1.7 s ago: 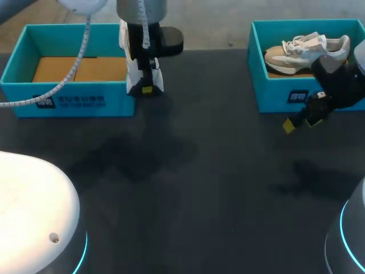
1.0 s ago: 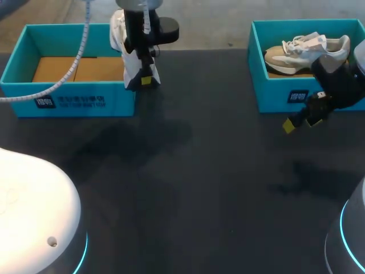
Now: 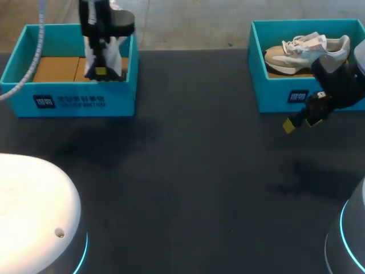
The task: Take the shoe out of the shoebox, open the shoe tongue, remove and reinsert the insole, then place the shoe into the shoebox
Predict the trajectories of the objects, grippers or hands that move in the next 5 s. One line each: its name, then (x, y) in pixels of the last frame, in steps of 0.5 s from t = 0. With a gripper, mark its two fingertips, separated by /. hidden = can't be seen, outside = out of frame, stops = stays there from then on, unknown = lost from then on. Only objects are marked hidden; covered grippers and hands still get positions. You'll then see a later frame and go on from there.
white sneaker with black N logo: (106, 40) (73, 35) (51, 33) (35, 33) (23, 33) (24, 32) (29, 31) (38, 34) (42, 37) (43, 39) (47, 41)
robot's left gripper: (102, 69)/(102, 73) (68, 63)/(68, 66) (37, 54)/(37, 58) (15, 57)/(15, 60) (15, 57)/(15, 61) (15, 57)/(15, 60) (2, 56)/outside outside outside outside outside

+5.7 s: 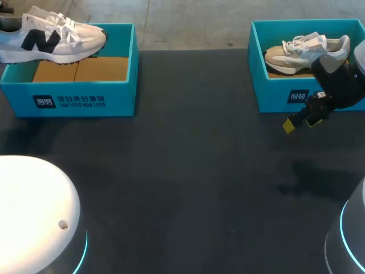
white sneaker with black N logo: (50, 39) (53, 37) (58, 39) (63, 46) (69, 54) (73, 59) (75, 59) (72, 59) (68, 63) (66, 67) (69, 72)
robot's left gripper: outside (2, 41)/outside (11, 40)/(4, 39) (18, 47)/(13, 46) (26, 54)/(20, 54) (32, 59)/(27, 59) (34, 63)/(29, 62) (31, 60)/(26, 60) (26, 65)/(21, 64) (24, 72)/(19, 71) (28, 79)/(22, 79)

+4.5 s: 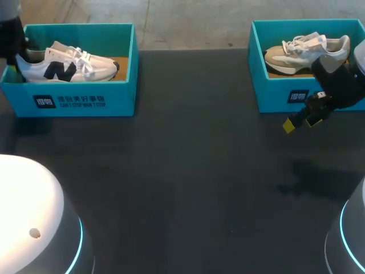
white sneaker with black N logo: (66, 67) (69, 72) (72, 78) stops
robot's left gripper: (24, 72)/(19, 71) (28, 79)/(22, 79) (31, 85)/(26, 85) (33, 87)/(26, 86) (46, 76)/(20, 76) (45, 63)/(17, 65) (39, 49)/(9, 52) (37, 37)/(6, 42) (45, 31)/(15, 37) stops
robot's right gripper: (287, 130)/(307, 124) (287, 130)/(307, 124) (287, 130)/(307, 124) (287, 130)/(307, 124) (287, 130)/(307, 124) (287, 130)/(307, 124) (304, 117)/(329, 114) (334, 86)/(363, 83) (343, 70)/outside (344, 49)/outside (333, 26)/(362, 24)

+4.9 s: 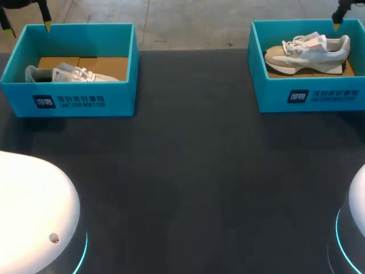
robot's right gripper: (336, 29)/(364, 26) (327, 21)/(356, 20) (336, 26)/(364, 24) (336, 26)/(364, 25) (342, 29)/outside (344, 33)/(362, 32) (343, 39)/(358, 38) (341, 44)/(355, 44) (338, 50)/(353, 50) (336, 56)/(350, 55) (341, 58)/(346, 58)

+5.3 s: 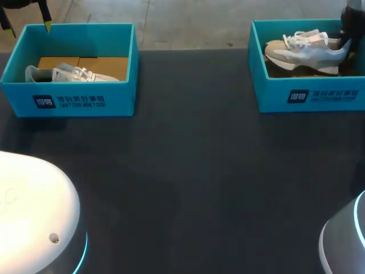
white and beige sneaker: (307, 53) (314, 43) (319, 22) (322, 10) (323, 3) (318, 4) (308, 5) (295, 7) (275, 19) (256, 37) (242, 55)
robot's right gripper: (342, 58)/(347, 58) (351, 49)/(355, 49) (360, 26)/(364, 26) outside outside outside (356, 5)/(361, 5) (341, 12)/(347, 11) (325, 22)/(330, 21) (308, 37)/(314, 37) (298, 54)/(304, 53)

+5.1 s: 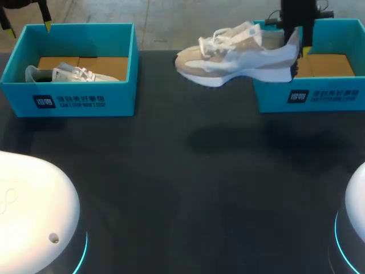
white and beige sneaker: (239, 58) (219, 80) (203, 100) (202, 110) (201, 112) (199, 113) (197, 128) (197, 148) (196, 164) (195, 168) (195, 168)
robot's right gripper: (294, 58)/(301, 58) (271, 81)/(277, 81) (262, 108)/(269, 108) (260, 114)/(266, 114) (260, 114)/(266, 114) (258, 115)/(264, 114) (254, 128)/(260, 128) (251, 150)/(256, 150) (249, 163)/(255, 163) (245, 167)/(250, 167) (242, 166)/(250, 166)

